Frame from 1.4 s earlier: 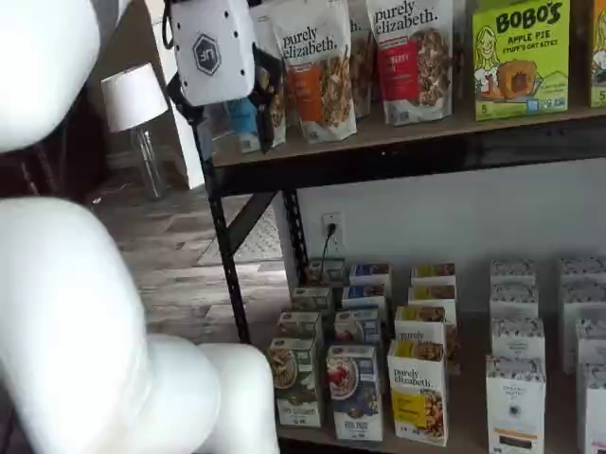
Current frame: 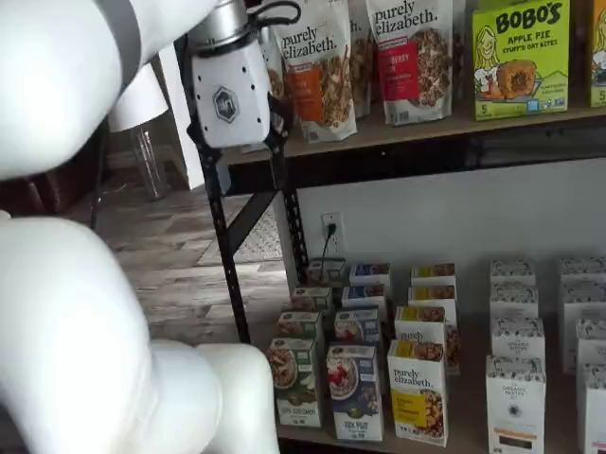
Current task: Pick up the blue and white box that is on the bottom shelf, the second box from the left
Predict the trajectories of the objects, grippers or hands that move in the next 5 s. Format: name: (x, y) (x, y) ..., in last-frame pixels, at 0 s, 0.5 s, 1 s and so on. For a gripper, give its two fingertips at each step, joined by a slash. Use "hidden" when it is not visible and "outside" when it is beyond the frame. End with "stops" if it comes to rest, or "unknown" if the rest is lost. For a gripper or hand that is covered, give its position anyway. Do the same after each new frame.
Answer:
gripper: (227, 184)/(278, 179) (235, 215)/(284, 210) (241, 248)/(288, 246) (248, 278)/(293, 278) (256, 296)/(298, 295) (261, 307)/(302, 307) (268, 312)/(308, 313) (280, 312)/(319, 311) (288, 320)/(327, 320) (291, 329)/(329, 329) (293, 336)/(330, 335)

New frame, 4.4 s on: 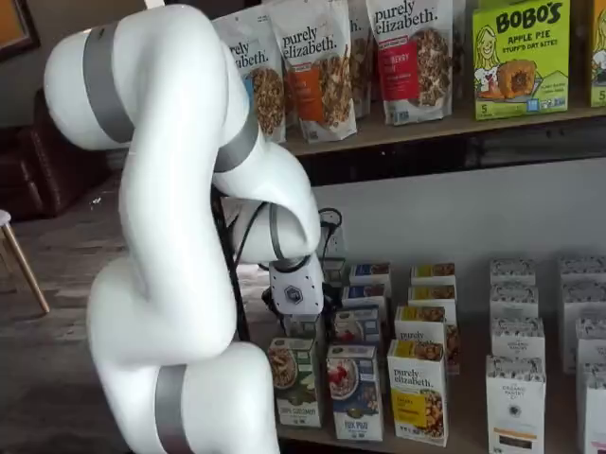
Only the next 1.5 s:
gripper: (291, 327)/(329, 327) (292, 335)/(329, 335) (296, 339)/(332, 339) (302, 342)/(337, 342)

